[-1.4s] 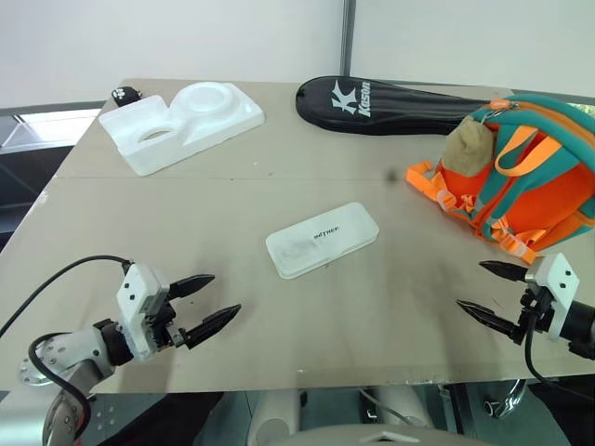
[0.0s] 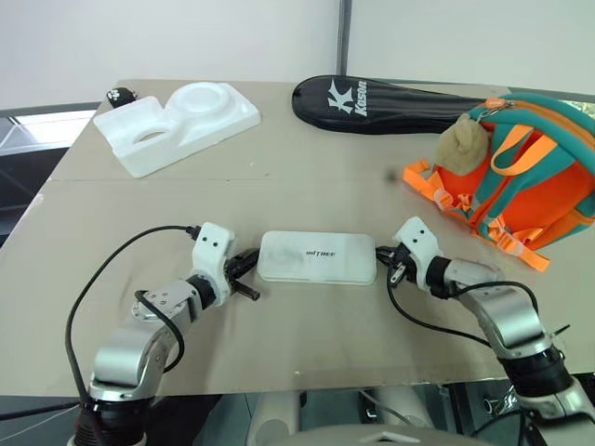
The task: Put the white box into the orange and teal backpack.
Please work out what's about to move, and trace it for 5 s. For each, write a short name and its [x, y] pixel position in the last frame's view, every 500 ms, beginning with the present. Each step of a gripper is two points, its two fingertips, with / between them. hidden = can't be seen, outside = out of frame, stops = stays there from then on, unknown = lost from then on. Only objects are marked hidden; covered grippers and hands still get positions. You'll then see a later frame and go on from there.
white box: [317, 257] [324, 261] [318, 262] [314, 250] [322, 218] [320, 194] [282, 158] [207, 159] [238, 152] [313, 152] hidden
orange and teal backpack: [523, 172] [523, 172] [523, 172] [523, 172] [524, 171] [522, 166] [494, 162] [415, 160] [403, 167] [412, 174] [410, 173]
tan plush keychain: [466, 146] [466, 146] [466, 146] [466, 146] [466, 141] [459, 121] [420, 109] [349, 156] [348, 176] [354, 191] [353, 192]
left gripper: [271, 251]/[267, 255] [225, 268]/[248, 277] [281, 268]/[287, 264] [296, 257]/[303, 252] [304, 227]/[311, 221] [303, 206]/[309, 201] [274, 174]/[277, 167] [205, 176]/[206, 171] [231, 165]/[236, 170] [303, 160]/[308, 174] [337, 168]/[343, 179]
right gripper: [371, 249]/[370, 253] [381, 245]/[379, 250] [373, 243]/[372, 247] [398, 235]/[388, 243] [496, 208]/[462, 224] [471, 145]/[469, 151] [426, 102]/[422, 107] [369, 166]/[366, 170] [377, 188]/[374, 191] [383, 200]/[381, 204] [382, 196]/[381, 201]

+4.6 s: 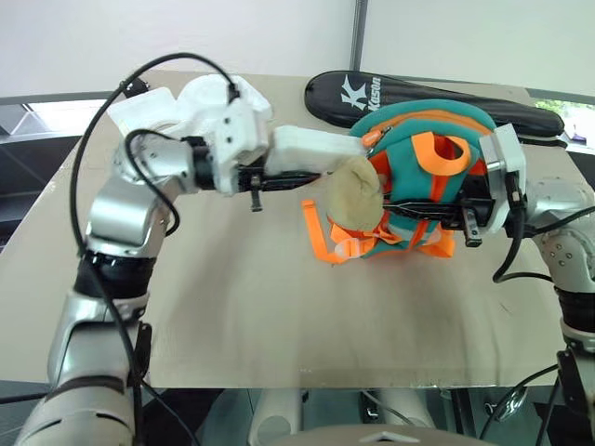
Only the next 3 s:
orange and teal backpack: [415, 176] [409, 172] [402, 167] [394, 161] [377, 147] [381, 141] [376, 143]
tan plush keychain: [354, 194] [353, 190] [355, 180] [345, 177] [278, 183] [283, 202] [289, 202]
left gripper: [318, 160]/[323, 175] [337, 170]/[343, 180] [334, 179]/[345, 181] [343, 186]/[350, 182] [274, 190]/[279, 185] [273, 210]/[281, 209] [250, 231]/[271, 244]
right gripper: [384, 203]/[382, 207] [382, 194]/[380, 199] [381, 183]/[379, 188] [389, 162]/[387, 167] [415, 115]/[412, 119] [437, 131]/[431, 140] [467, 185]/[449, 212]

